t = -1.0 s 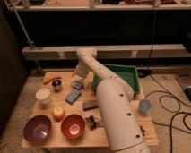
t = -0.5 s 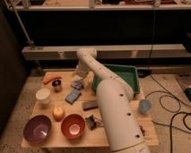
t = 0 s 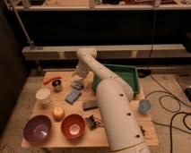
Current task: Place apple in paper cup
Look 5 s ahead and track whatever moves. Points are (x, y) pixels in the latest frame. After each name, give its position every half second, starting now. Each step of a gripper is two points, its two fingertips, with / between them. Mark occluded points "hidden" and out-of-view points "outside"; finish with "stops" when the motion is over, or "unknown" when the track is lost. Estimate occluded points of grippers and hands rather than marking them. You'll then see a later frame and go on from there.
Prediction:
robot's right gripper: (84, 87)/(73, 77) (84, 87)/(73, 77) (84, 87)/(73, 77) (84, 87)/(72, 76) (80, 84)/(65, 74) (76, 90)/(58, 80) (77, 98)/(58, 89) (74, 101)/(54, 93) (65, 102)/(43, 104) (64, 103)/(42, 106) (69, 106)/(47, 109)

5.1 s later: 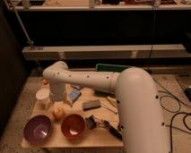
yellow-red apple: (59, 113) (59, 113) (59, 113) (59, 113) (59, 112) (59, 109) (58, 105) (56, 96) (53, 86) (47, 85) (42, 86)
robot's right gripper: (69, 106)/(47, 109) (69, 107)/(49, 109) (67, 108)/(47, 110) (66, 108)/(46, 110) (61, 110)/(51, 111) (57, 110)/(56, 110) (56, 102)/(55, 102) (57, 91)/(55, 91) (53, 82)/(51, 82) (46, 82)/(44, 81) (41, 83)/(40, 82)

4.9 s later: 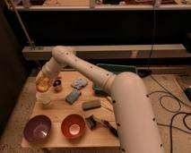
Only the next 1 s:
robot's right gripper: (42, 83)/(40, 82) (40, 84)/(39, 83) (43, 86)/(34, 84)

